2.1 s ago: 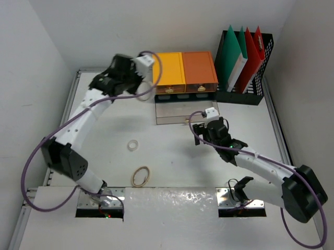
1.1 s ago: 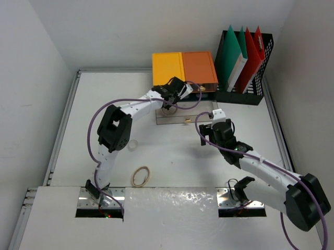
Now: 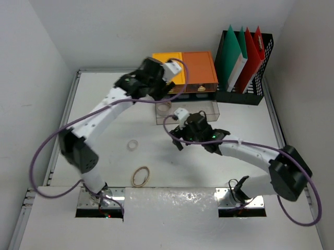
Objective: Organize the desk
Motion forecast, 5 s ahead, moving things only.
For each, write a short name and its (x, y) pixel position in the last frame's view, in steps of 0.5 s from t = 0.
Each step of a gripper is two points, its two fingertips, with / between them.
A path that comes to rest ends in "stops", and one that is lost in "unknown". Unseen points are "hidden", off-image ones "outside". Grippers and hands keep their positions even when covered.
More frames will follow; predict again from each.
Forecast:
thin beige tape ring: (140, 177) (140, 177) (145, 173) (168, 137) (187, 113) (194, 109) (191, 110) (191, 110) (190, 111) (190, 111) hidden
robot's left gripper: (151, 82)/(161, 93) (101, 102)/(114, 107) (98, 102)/(111, 107) (98, 103)/(111, 108) (107, 111)/(119, 118) (129, 132)/(138, 145) (131, 136)/(137, 148) (134, 142)/(135, 144) (153, 101)/(155, 105) (202, 102)/(203, 107) (212, 106)/(214, 111)
robot's right gripper: (174, 141)/(185, 130) (146, 172)/(151, 158) (147, 165)/(149, 161) (162, 142)/(162, 142) (207, 107)/(207, 107) (204, 106)/(204, 106) (200, 107)/(202, 107) (193, 108)/(205, 106) (206, 99)/(221, 98) (236, 110)/(251, 115) (238, 112)/(253, 117)

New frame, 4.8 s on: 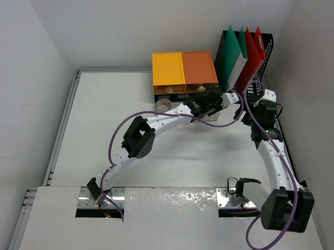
wide clear tape roll: (164, 107) (164, 107) (164, 107) (164, 107) (164, 107) hidden (164, 107) (164, 104) (163, 97) hidden hidden
thin beige tape ring: hidden hidden hidden hidden (190, 111) (190, 111) (190, 111) (190, 109) (188, 102) hidden hidden
wide transparent drawer: (187, 111) (187, 111) (187, 111) (187, 111) (187, 111) (187, 111) (187, 111) (186, 108) (185, 101) (184, 96) (184, 96)
robot's left gripper: (213, 103)/(215, 108) (211, 106)/(213, 111) (209, 105)/(212, 111) (206, 102)/(211, 112) (203, 93)/(209, 105) (180, 85)/(189, 95) (155, 70)/(167, 77) (149, 70)/(160, 77) (142, 66)/(155, 76) (133, 72)/(146, 82) (119, 79)/(135, 90)
robot's right gripper: (237, 111)/(252, 116) (239, 112)/(254, 117) (237, 112)/(252, 117) (231, 112)/(246, 116) (231, 111)/(243, 114) (213, 119)/(213, 119) (196, 125)/(196, 125) (192, 119)/(192, 119) (190, 104)/(190, 104) (190, 97)/(190, 97) (196, 98)/(202, 97)

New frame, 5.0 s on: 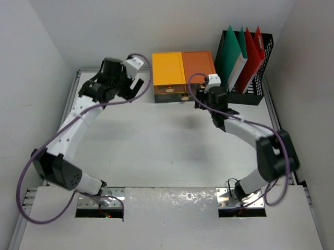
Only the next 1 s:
robot's left gripper: (117, 81)/(133, 93) (98, 131)/(115, 143) (93, 140)/(111, 149)
robot's right gripper: (196, 99)/(206, 98) (224, 139)/(243, 143) (233, 140)/(253, 147)

